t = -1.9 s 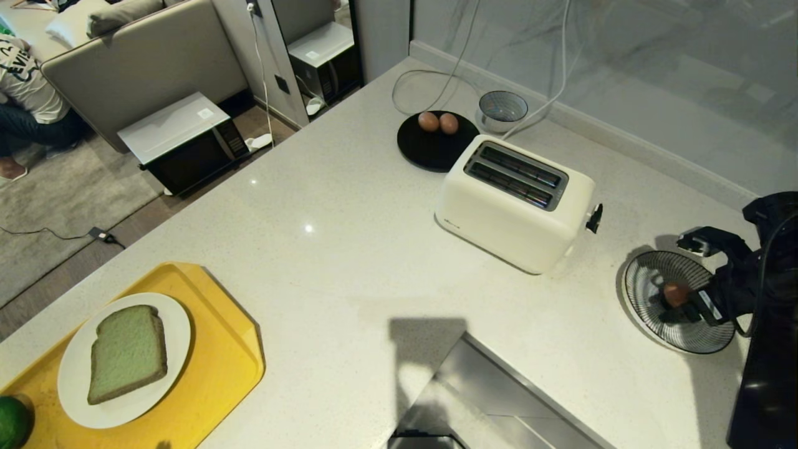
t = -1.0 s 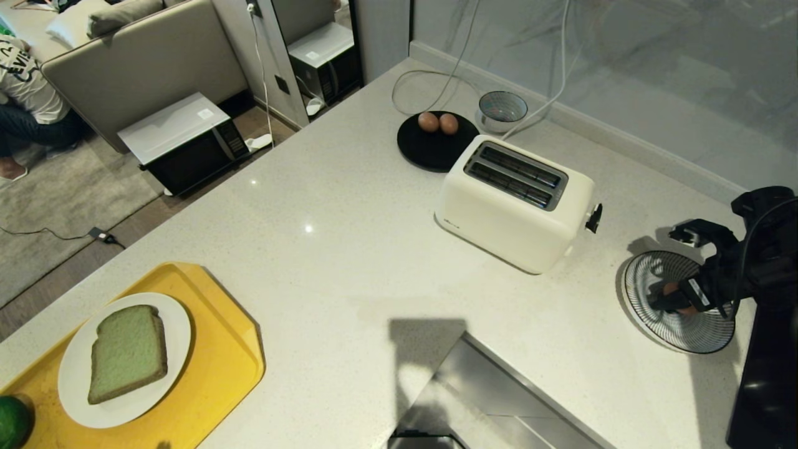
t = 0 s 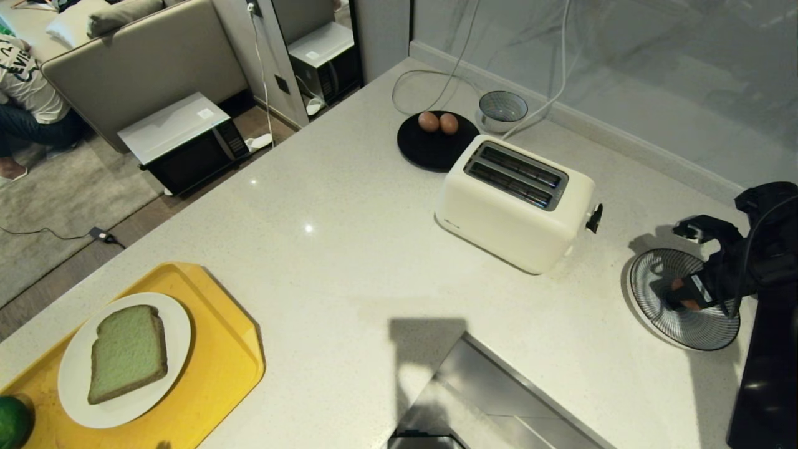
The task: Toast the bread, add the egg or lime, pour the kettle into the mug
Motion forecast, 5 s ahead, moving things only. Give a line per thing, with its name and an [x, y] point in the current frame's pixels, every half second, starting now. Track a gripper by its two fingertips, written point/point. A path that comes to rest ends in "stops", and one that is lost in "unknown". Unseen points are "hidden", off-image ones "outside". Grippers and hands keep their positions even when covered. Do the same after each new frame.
brown egg: [685, 294] hidden hidden hidden hidden hidden [796, 239] [793, 235] [765, 242] [706, 260] [655, 272]
striped bowl: [683, 299] [683, 299] [683, 299] [682, 299] [712, 317] hidden hidden hidden hidden hidden hidden
black kettle: hidden hidden hidden hidden hidden [39, 349] [148, 256] [284, 203] [369, 185] [384, 183] [384, 183]
robot's right gripper: [675, 303]/[695, 295] [694, 286]/[716, 278] [764, 285]/[795, 273] outside outside outside outside [786, 248]/outside [744, 262]/[775, 242] [685, 284]/[706, 261] [634, 284]/[653, 264]

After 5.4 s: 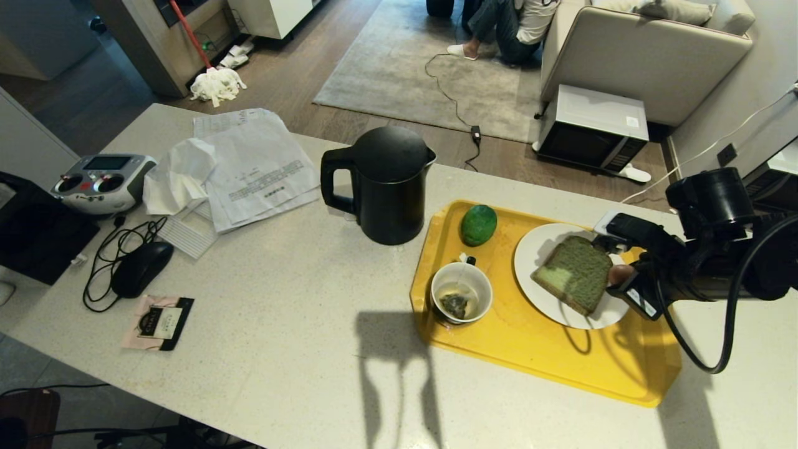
brown egg: [625, 277] [602, 279] [580, 268] [573, 266] stops
robot's right gripper: [615, 296]/[631, 276] [593, 298]/[608, 279] [570, 286]/[584, 267] [566, 286]/[581, 269] [566, 285]/[584, 264] [568, 292]/[598, 257] [587, 280]/[628, 242] [687, 232]/[704, 225] outside outside outside

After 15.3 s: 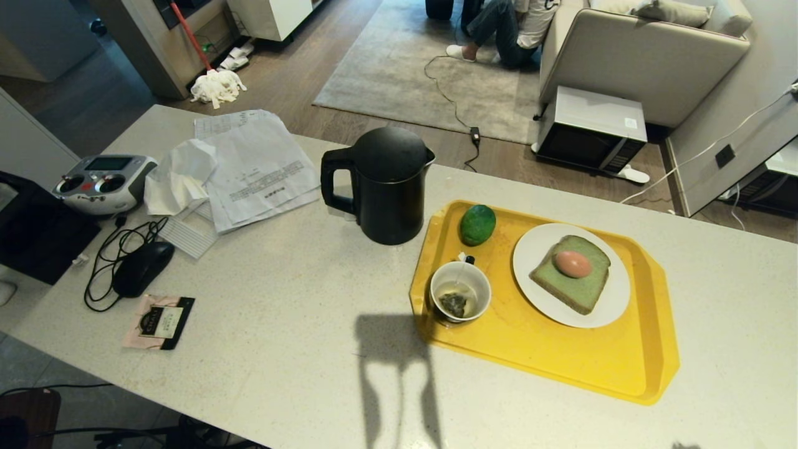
robot's left gripper: outside outside outside outside outside outside outside outside outside [124, 196]/[126, 197] [188, 237]/[203, 242]

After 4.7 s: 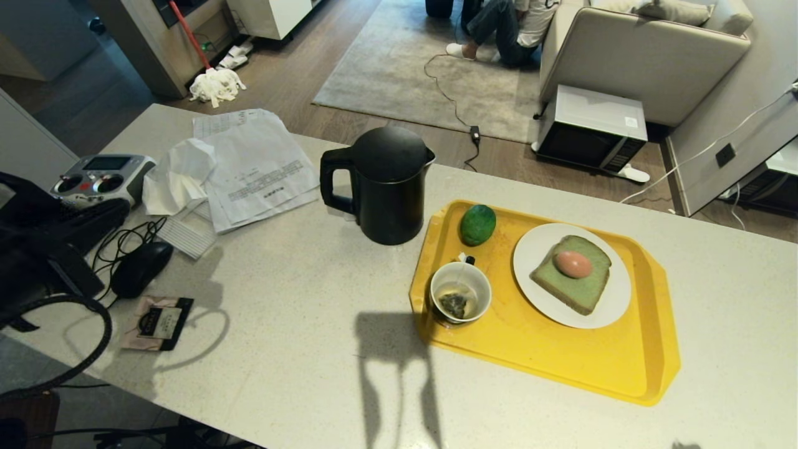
robot's left gripper: [154, 209]/[156, 209] [194, 242]/[222, 252] [210, 195]/[256, 216] [277, 171]/[325, 195] [301, 179]/[349, 202] [317, 172]/[365, 193] [323, 166]/[370, 184] [331, 169]/[376, 187] [336, 168]/[380, 186] [340, 161]/[384, 179] [342, 160]/[386, 178]

